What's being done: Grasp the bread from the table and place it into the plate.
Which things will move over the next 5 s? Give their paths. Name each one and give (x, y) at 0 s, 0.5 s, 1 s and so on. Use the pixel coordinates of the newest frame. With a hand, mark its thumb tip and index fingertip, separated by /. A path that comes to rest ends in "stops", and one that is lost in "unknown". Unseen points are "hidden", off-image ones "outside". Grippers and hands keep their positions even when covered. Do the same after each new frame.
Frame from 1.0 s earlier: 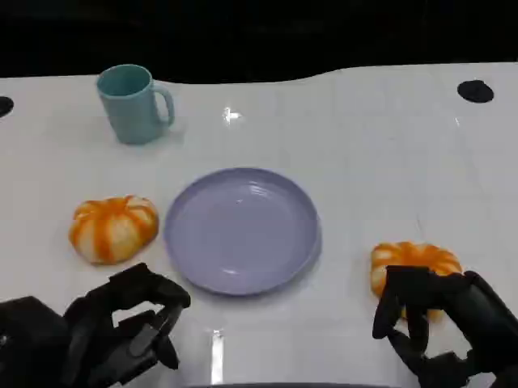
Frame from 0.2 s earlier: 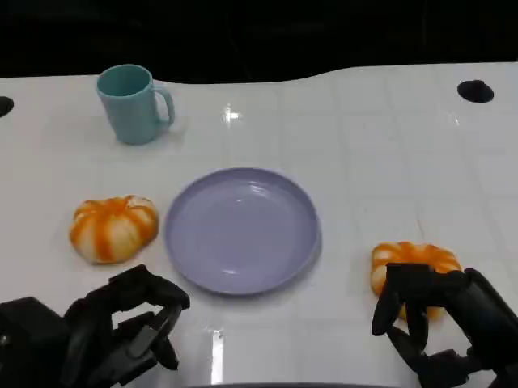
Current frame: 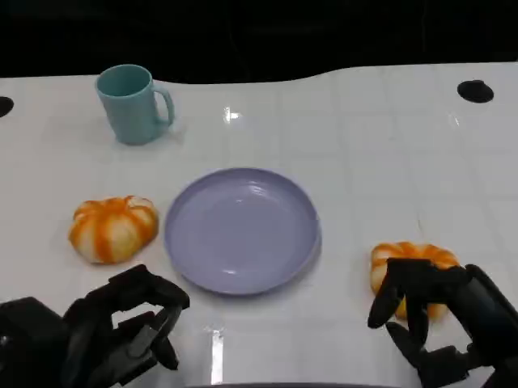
orange striped bread roll: (415, 281) (415, 281) (415, 281) (415, 281) (407, 276) (388, 255) (364, 221) (323, 195) (278, 207) (257, 221) (257, 227)
left robot hand: (178, 307)/(187, 305) (178, 307)/(187, 305) (189, 304)/(197, 301) (192, 306)/(201, 303) (193, 306)/(202, 302) (195, 304)/(203, 300) (195, 303)/(204, 300) (195, 304)/(204, 301) (190, 306)/(199, 303) (188, 306)/(197, 302) (191, 311)/(200, 306)
right robot hand: (388, 324)/(372, 326) (401, 332)/(360, 265) (421, 337)/(372, 245) (425, 328)/(382, 251) (404, 313)/(371, 255) (378, 287)/(355, 244) (353, 257)/(336, 221) (312, 231)/(294, 195) (272, 241)/(247, 203) (261, 252)/(222, 204) (286, 264)/(250, 214)

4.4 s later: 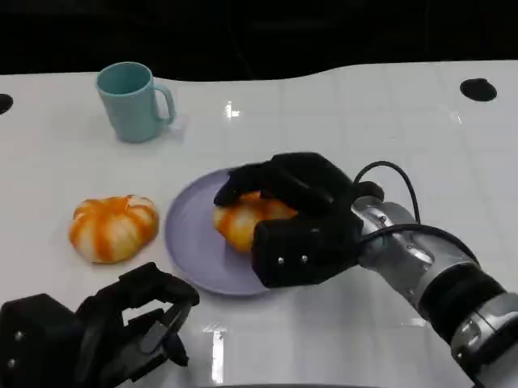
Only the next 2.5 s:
orange striped bread roll: (257, 220) (257, 225) (257, 231) stops
left robot hand: (188, 305)/(197, 301) (190, 310)/(199, 305) (193, 315)/(202, 310) (194, 317)/(203, 312) (192, 315)/(202, 311) (191, 314)/(200, 310)
right robot hand: (256, 249)/(216, 202) (281, 262)/(244, 212) (306, 274)/(272, 222) (334, 290)/(304, 245) (368, 308)/(343, 288) (401, 327)/(381, 331)

